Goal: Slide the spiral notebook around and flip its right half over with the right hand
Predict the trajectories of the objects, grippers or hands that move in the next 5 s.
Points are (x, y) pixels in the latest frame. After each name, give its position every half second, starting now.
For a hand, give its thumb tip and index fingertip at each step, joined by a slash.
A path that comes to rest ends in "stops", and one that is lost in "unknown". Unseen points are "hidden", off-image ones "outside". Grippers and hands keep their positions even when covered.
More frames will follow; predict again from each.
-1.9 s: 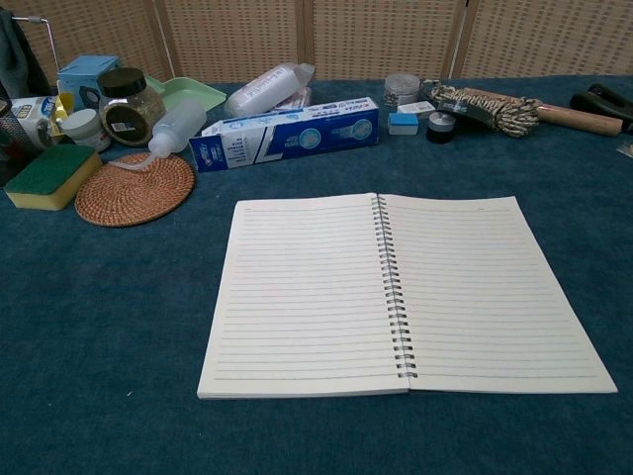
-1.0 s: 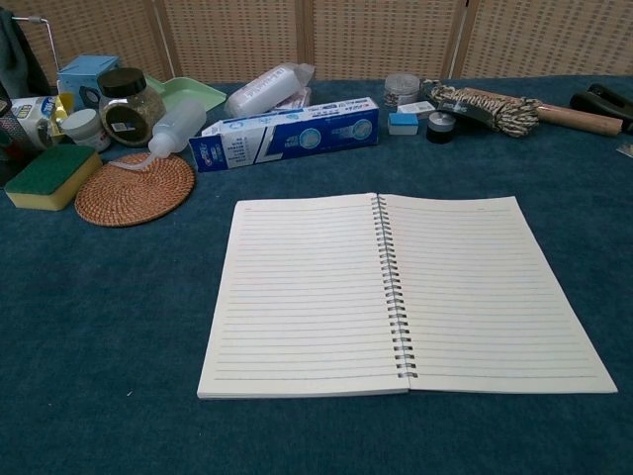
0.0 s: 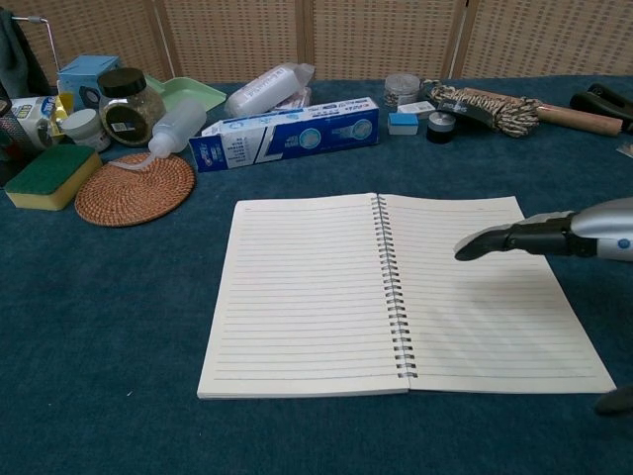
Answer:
spiral notebook with lined pages: (394, 291) (394, 291) (394, 291) (401, 292) (459, 296) (474, 297) (474, 297) (511, 310) (588, 343) (614, 355) (619, 357)
right five-fingered robot hand: (596, 409)/(456, 256) (556, 390)/(446, 272) (567, 404)/(469, 308) (620, 414)/(549, 324) outside (631, 406)/(534, 298) (631, 418)/(522, 307) (631, 444)/(578, 336) outside outside outside

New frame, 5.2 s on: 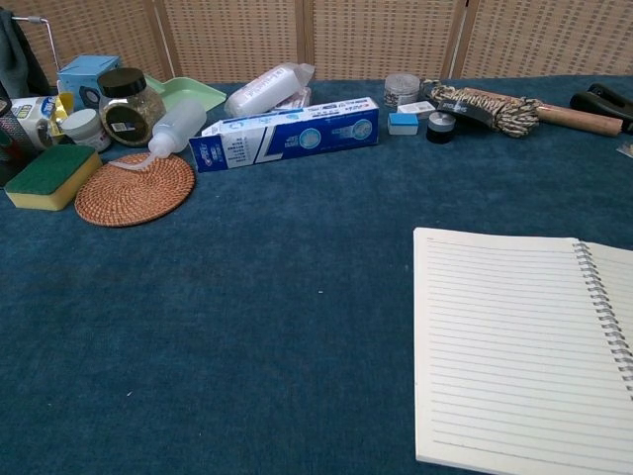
spiral notebook with lined pages: (619, 357) (619, 357) (619, 357) (619, 357) (619, 357) (619, 357) (611, 355) (599, 353) (597, 352) (580, 344) (549, 328)

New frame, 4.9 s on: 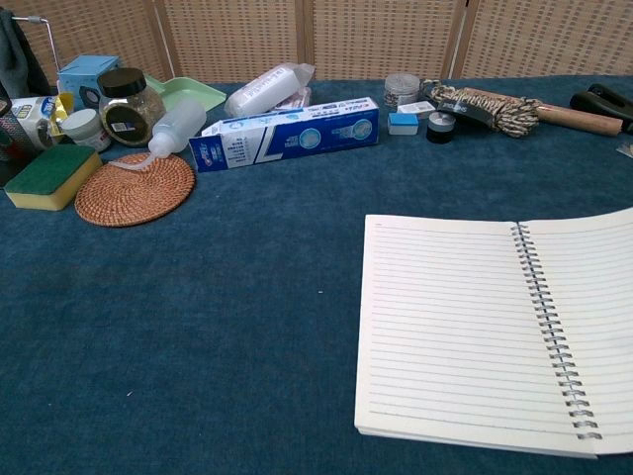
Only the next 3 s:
spiral notebook with lined pages: (554, 330) (530, 320) (497, 313) (472, 315) (465, 325) stops
right five-fingered robot hand: outside (631, 255)/(603, 233) (581, 241)/(523, 205) (497, 235)/(407, 163) (455, 262)/(353, 154) (461, 239)/(362, 107) (599, 193)/(551, 62)

